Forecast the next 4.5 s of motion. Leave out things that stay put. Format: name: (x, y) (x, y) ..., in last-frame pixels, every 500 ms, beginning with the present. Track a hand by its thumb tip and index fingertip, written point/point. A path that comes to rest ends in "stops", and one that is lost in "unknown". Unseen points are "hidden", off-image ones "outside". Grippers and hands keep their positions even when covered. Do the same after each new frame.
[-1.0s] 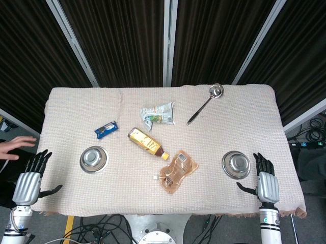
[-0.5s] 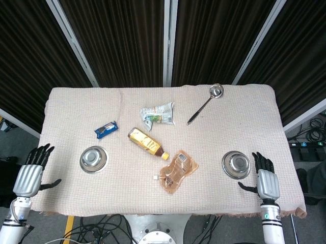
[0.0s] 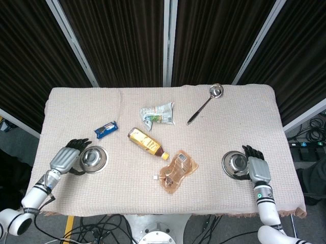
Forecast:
steel bowl: (94, 159) (94, 160) (93, 161) (90, 135) (125, 137) (139, 137) (137, 133) (102, 136) (86, 149) (87, 152)
steel bowl: (236, 165) (235, 163) (235, 163) (237, 142) (181, 134) (149, 133) (148, 132) (171, 134) (213, 148) (237, 159)
left robot hand: (84, 173)/(92, 142) (93, 175)/(99, 149) (93, 175)/(97, 150) (95, 152)/(89, 119) (130, 156)/(124, 120) (142, 156)/(138, 121) (139, 152)/(134, 117) (104, 153)/(102, 122) (86, 163)/(88, 136) (85, 165)/(90, 137)
right robot hand: (234, 176)/(242, 146) (228, 174)/(235, 145) (226, 174)/(234, 150) (225, 152)/(238, 129) (180, 146)/(183, 118) (151, 144)/(148, 119) (151, 144)/(148, 119) (168, 148)/(170, 121) (205, 161)/(212, 133) (227, 170)/(239, 142)

